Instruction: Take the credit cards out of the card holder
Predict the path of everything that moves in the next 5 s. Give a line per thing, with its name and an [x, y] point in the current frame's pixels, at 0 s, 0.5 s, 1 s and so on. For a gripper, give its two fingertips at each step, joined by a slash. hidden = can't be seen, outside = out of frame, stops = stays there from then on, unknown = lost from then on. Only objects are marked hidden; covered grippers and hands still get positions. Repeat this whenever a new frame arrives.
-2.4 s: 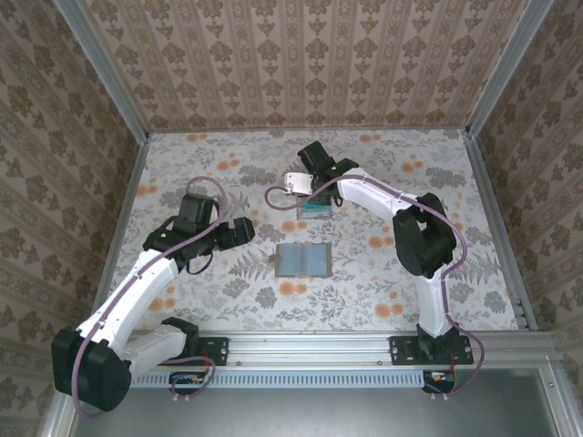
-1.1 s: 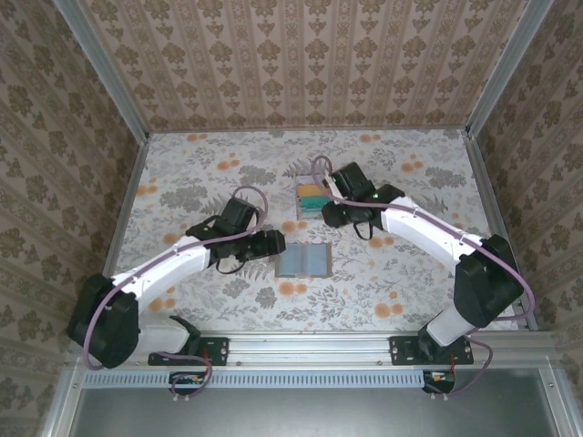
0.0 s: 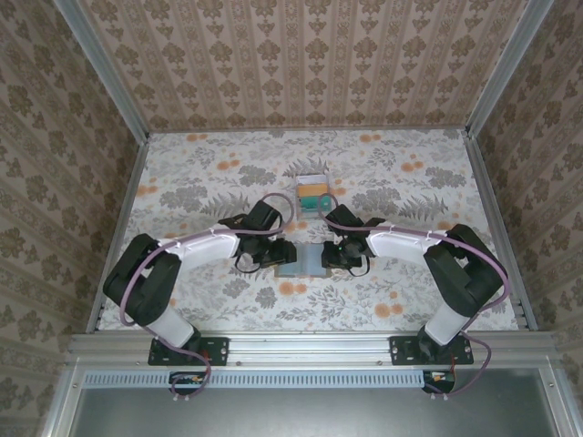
robot's left gripper: [280, 262]/[293, 260] [283, 263]/[297, 261] [288, 263]/[307, 259] [294, 260]/[312, 257] [291, 252]/[309, 249] [281, 254]/[299, 251] [277, 259]/[296, 256] [281, 259]/[299, 256] [287, 259]/[306, 256] [294, 259]/[311, 256] [306, 255]/[322, 252]

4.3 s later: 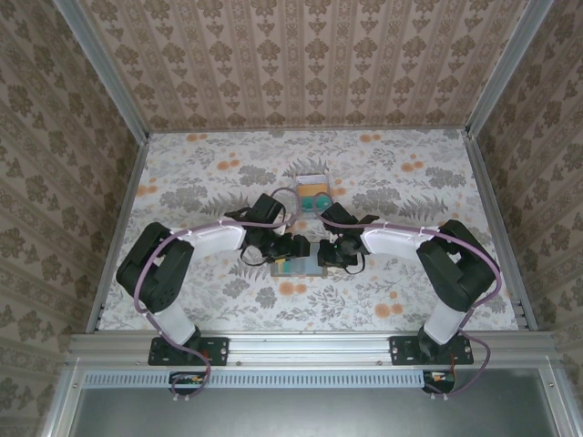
teal credit card: [286, 259] [287, 259] [287, 259] [288, 259] [288, 259] [288, 259] [289, 259] [290, 258] [291, 258] [295, 257] [308, 253]
robot's left gripper: [290, 259]/[308, 255] [299, 256]/[316, 253] [312, 252]/[329, 250] [315, 242]/[331, 240] [277, 253]/[285, 251] [276, 259]/[281, 258] [277, 261]/[282, 260] stops
robot's right gripper: [322, 264]/[328, 264] [323, 263]/[329, 263] [340, 255]/[346, 257] [342, 256]/[349, 258] [310, 252]/[316, 252] [298, 258]/[304, 259] [296, 260]/[301, 261] [299, 259]/[300, 259] [303, 257]/[306, 258] [301, 257]/[302, 257] [317, 253]/[317, 253]

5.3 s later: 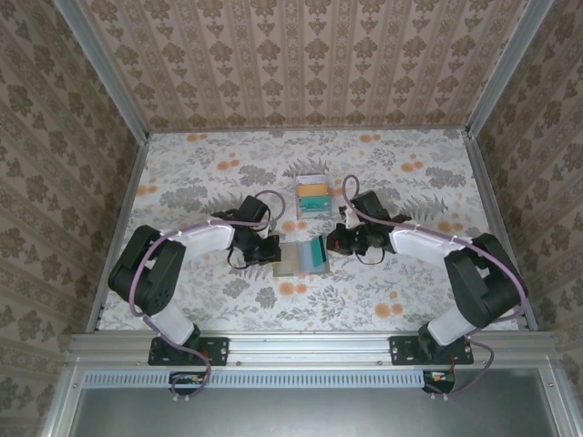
teal credit card: [319, 250] [317, 231] [315, 209] [312, 204] stops
robot's left gripper: [278, 261]/[278, 261] [270, 250]/[281, 248] [247, 234]/[274, 227] [232, 240]/[259, 231] [229, 242]/[256, 232] [229, 242]/[255, 231] [236, 244]/[263, 233] [264, 259]/[284, 253] [275, 265]/[290, 260] stops
robot's right gripper: [326, 247]/[326, 247] [330, 215]/[330, 215] [325, 198]/[325, 197] [317, 201]/[317, 200] [316, 202]/[316, 201] [316, 194]/[318, 185] [318, 192]/[325, 183] [327, 239]/[337, 237] [322, 256]/[331, 257] stops

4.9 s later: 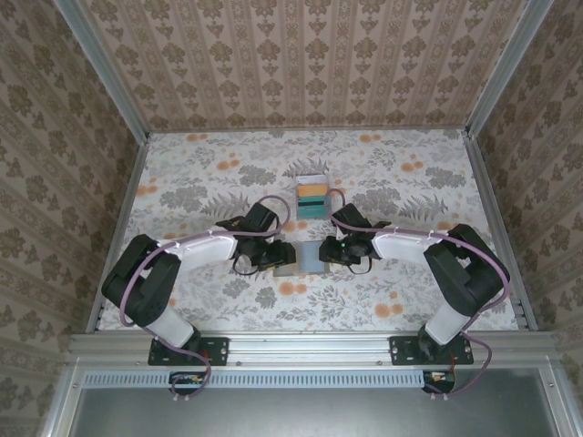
robot's left gripper: [278, 265]/[292, 261] [279, 266]/[294, 264] [286, 263]/[301, 260] [300, 250]/[315, 248] [304, 251]/[317, 250] [281, 260]/[283, 259] [279, 263]/[280, 263] [279, 265]/[280, 265] [279, 265]/[279, 265] [276, 265]/[280, 264] [272, 262]/[275, 261]
robot's right gripper: [322, 257]/[329, 259] [321, 257]/[328, 259] [320, 257]/[327, 258] [321, 256]/[330, 258] [327, 250]/[335, 252] [298, 252]/[303, 253] [295, 259]/[300, 259] [294, 260]/[298, 261] [296, 260]/[297, 260] [296, 259]/[299, 260] [291, 255]/[296, 256]

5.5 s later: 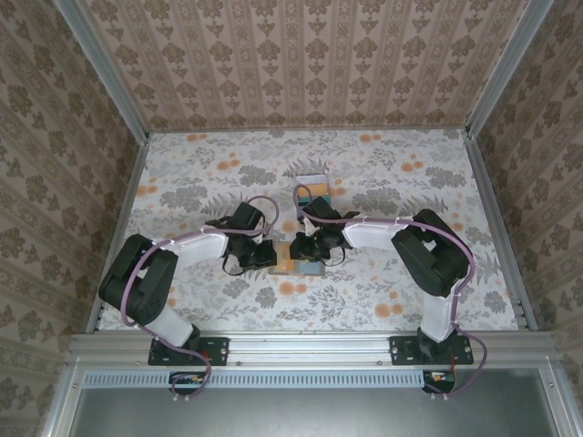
orange credit card: [284, 258] [284, 258] [285, 257] [287, 257] [287, 257] [293, 257] [315, 256] [319, 213] [313, 192] hidden hidden
robot's left gripper: [272, 265]/[274, 264] [273, 265]/[274, 265] [273, 265]/[273, 265] [273, 265]/[273, 265] [274, 266]/[274, 266] [274, 266]/[274, 266] [273, 265]/[273, 265] [263, 253]/[278, 249] [243, 236]/[270, 228] [233, 236]/[261, 226] [229, 241]/[256, 230]
robot's right gripper: [291, 258]/[296, 258] [292, 259]/[293, 259] [298, 259]/[299, 259] [295, 256]/[298, 257] [295, 257]/[295, 257] [303, 254]/[304, 255] [319, 253]/[320, 253] [324, 210]/[324, 210] [320, 189]/[320, 188] [311, 186]/[311, 186] [311, 187]/[311, 186]

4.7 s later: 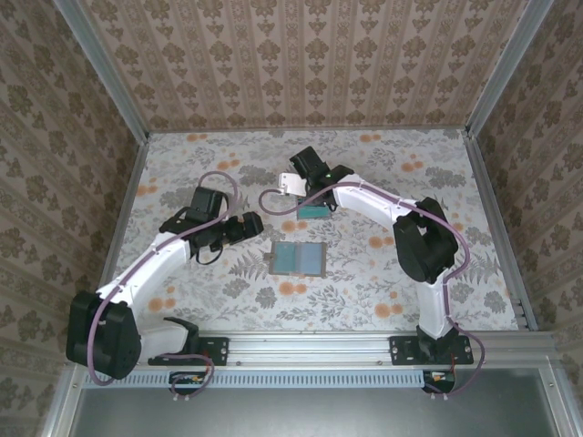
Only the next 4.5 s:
robot's left gripper: [231, 238]/[258, 227] [229, 242]/[256, 230] [229, 244]/[256, 232] [229, 244]/[256, 232] [230, 245]/[257, 233] [231, 244]/[257, 233] [231, 244]/[257, 233] [232, 245]/[258, 233] [258, 249]/[278, 243] [282, 260]/[297, 258]
robot's right gripper: [311, 187]/[311, 186] [311, 187]/[312, 186] [317, 190]/[317, 190] [314, 185]/[316, 175] [314, 190]/[317, 178] [314, 198]/[317, 186] [316, 188]/[320, 177] [320, 186]/[326, 175] [329, 203]/[340, 197] [324, 256]/[331, 256]

